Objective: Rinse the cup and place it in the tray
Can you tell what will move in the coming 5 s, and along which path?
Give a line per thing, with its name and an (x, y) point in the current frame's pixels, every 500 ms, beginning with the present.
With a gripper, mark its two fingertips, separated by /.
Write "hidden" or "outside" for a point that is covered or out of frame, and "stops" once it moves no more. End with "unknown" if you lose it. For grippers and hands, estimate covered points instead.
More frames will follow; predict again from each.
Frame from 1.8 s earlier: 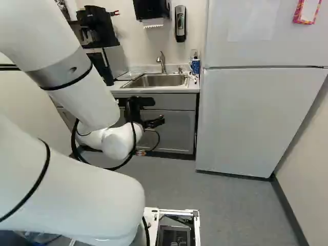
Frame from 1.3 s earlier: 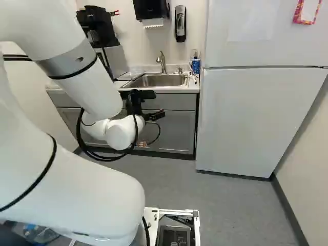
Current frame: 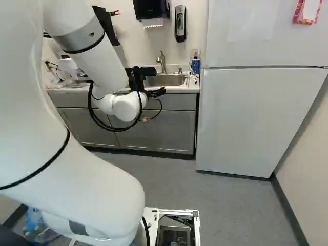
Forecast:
black two-finger gripper: (133, 89)/(164, 89) (133, 82)/(164, 83) (133, 76)/(164, 77) (133, 71)/(165, 72) (133, 67)/(165, 67) (133, 62)/(165, 63) (133, 57)/(165, 58) (133, 52)/(165, 53) (133, 48)/(165, 49) (133, 44)/(165, 44) (133, 43)/(165, 43)

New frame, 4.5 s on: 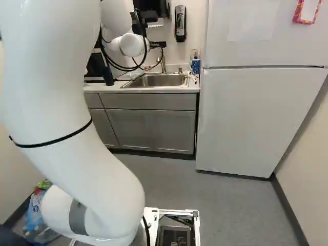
dark blue tumbler cup: (107, 76) (107, 76) (110, 76) (107, 77) (105, 78) (110, 78) (116, 79) (117, 79) (113, 81) (108, 83) (103, 85)
metal faucet handle: (162, 54) (162, 54) (165, 53) (164, 54) (163, 54) (170, 54) (179, 53) (184, 54) (183, 54) (181, 55) (180, 56)

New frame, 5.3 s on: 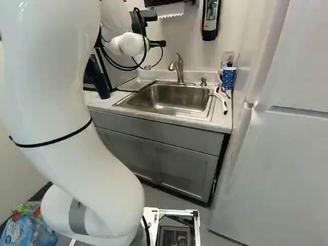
black two-finger gripper: (133, 43)/(165, 44) (134, 44)/(166, 44) (135, 44)/(166, 44) (139, 47)/(169, 48) (144, 50)/(172, 52) (148, 53)/(176, 56) (151, 54)/(178, 56) (152, 53)/(179, 56) (153, 51)/(180, 54) (153, 49)/(180, 51) (151, 48)/(178, 50)

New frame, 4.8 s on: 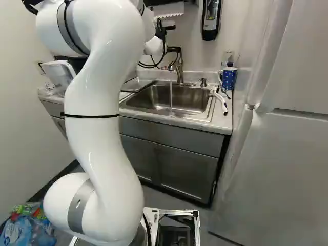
black two-finger gripper: (154, 48)/(180, 50) (147, 49)/(174, 51) (140, 50)/(168, 52) (134, 57)/(163, 59) (131, 65)/(159, 67) (133, 71)/(162, 72) (139, 74)/(168, 75) (145, 77)/(174, 78) (141, 78)/(170, 78) (137, 78)/(166, 78) (131, 78)/(160, 78)

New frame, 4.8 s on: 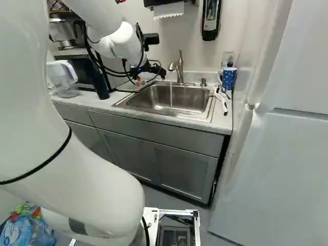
black two-finger gripper: (134, 78)/(163, 78) (126, 78)/(155, 78) (117, 78)/(148, 78) (109, 78)/(140, 78) (101, 78)/(132, 78) (93, 78)/(125, 78) (85, 78)/(117, 78) (81, 78)/(113, 78) (80, 79)/(112, 78) stops

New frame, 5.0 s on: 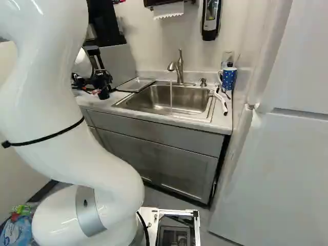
dark blue tumbler cup: (100, 87) (100, 87) (100, 87) (100, 87) (100, 87) (100, 87) (99, 87) (101, 85) (102, 82) (106, 78) (113, 72)
black two-finger gripper: (79, 81)/(111, 81) (80, 82)/(111, 82) (81, 83)/(111, 82) (82, 84)/(111, 83) (85, 85)/(111, 84) (88, 86)/(109, 85) (91, 87)/(108, 86) (93, 86)/(109, 85) (94, 83)/(111, 82) (98, 79)/(114, 78) (104, 73)/(121, 72)

